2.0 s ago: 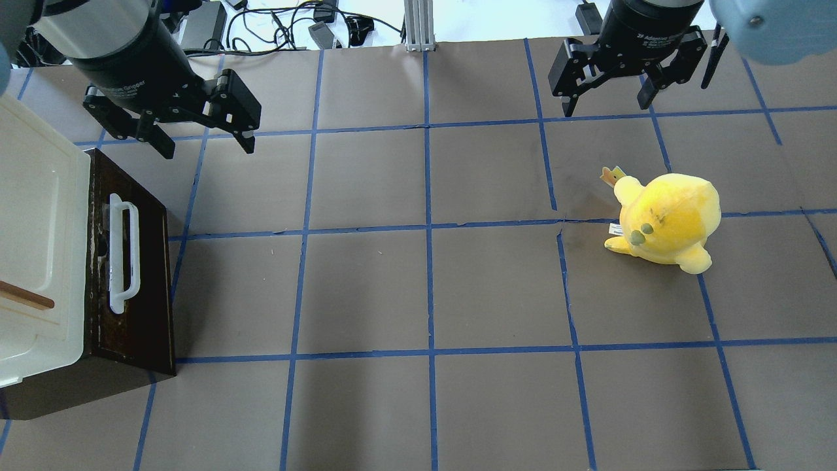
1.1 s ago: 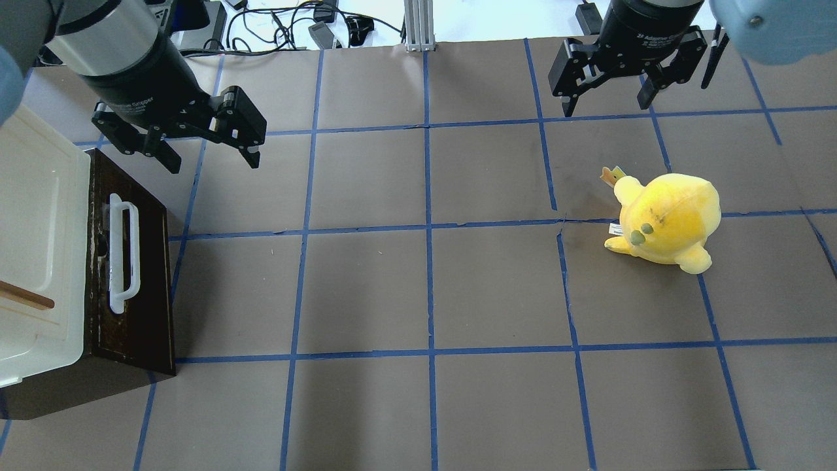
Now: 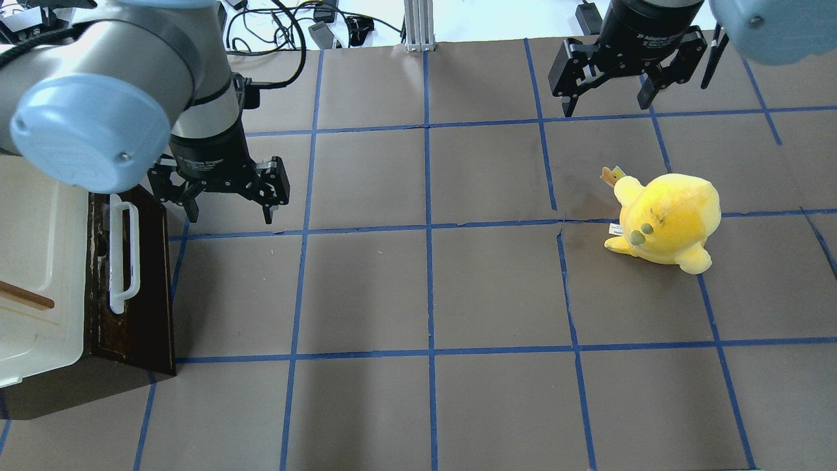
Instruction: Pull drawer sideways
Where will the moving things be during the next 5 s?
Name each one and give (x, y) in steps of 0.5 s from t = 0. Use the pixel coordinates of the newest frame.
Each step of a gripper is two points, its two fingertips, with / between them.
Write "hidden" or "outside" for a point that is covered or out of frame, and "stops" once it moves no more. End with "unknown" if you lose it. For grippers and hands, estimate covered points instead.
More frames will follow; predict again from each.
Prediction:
robot's left gripper: (197, 219)/(265, 219) (191, 260)/(255, 262) (167, 289)/(222, 297) (142, 275)/(188, 297) (128, 242)/(168, 271) (110, 244)/(151, 272) (113, 250)/(143, 271) (115, 258)/(129, 269) (116, 259)/(126, 267) (119, 260)/(129, 267) (123, 257)/(133, 265)

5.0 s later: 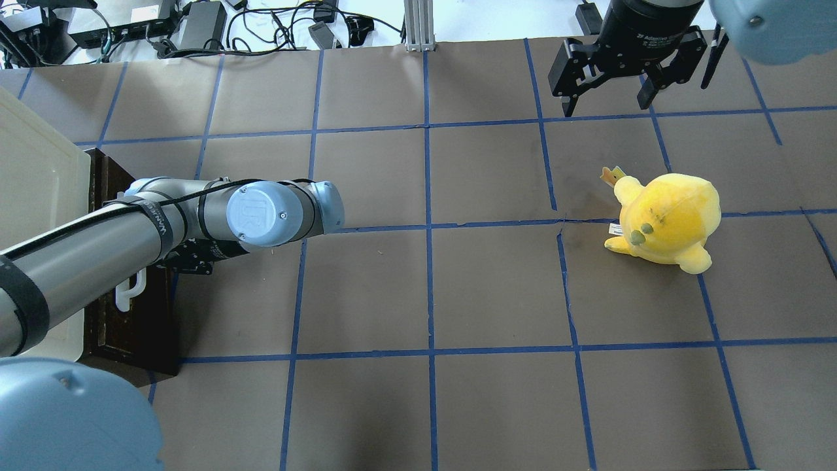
dark wooden drawer with white handle: (128, 262) (131, 261) (134, 260) (138, 259) (140, 259) stops
robot's left gripper: (124, 257)/(133, 265) (129, 255)/(138, 263) (136, 254)/(145, 262) (144, 251)/(153, 259) (148, 250)/(157, 258) (155, 245)/(164, 254) (161, 245)/(169, 253) stops

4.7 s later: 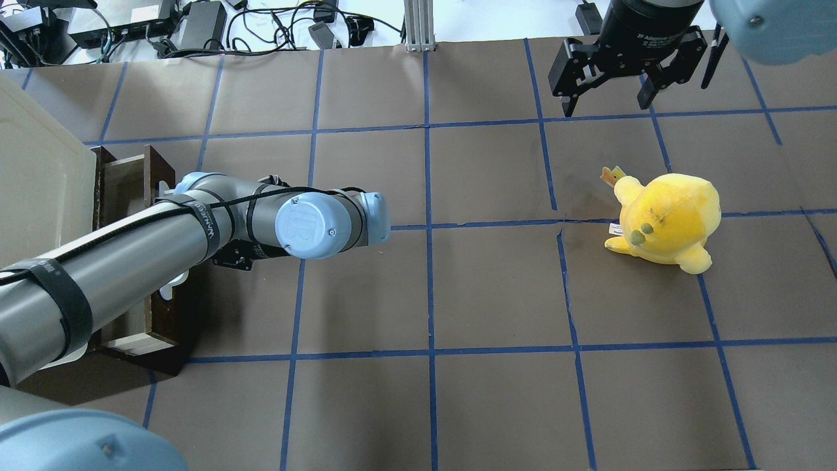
robot's left gripper: (168, 244)/(176, 252) (167, 243)/(175, 251) (170, 242)/(178, 250) (175, 239)/(183, 247) (178, 239)/(186, 247) (182, 238)/(189, 247) (185, 238)/(193, 247) (189, 238)/(196, 246) (191, 238)/(198, 246) (187, 233)/(207, 255) (192, 221)/(232, 251)

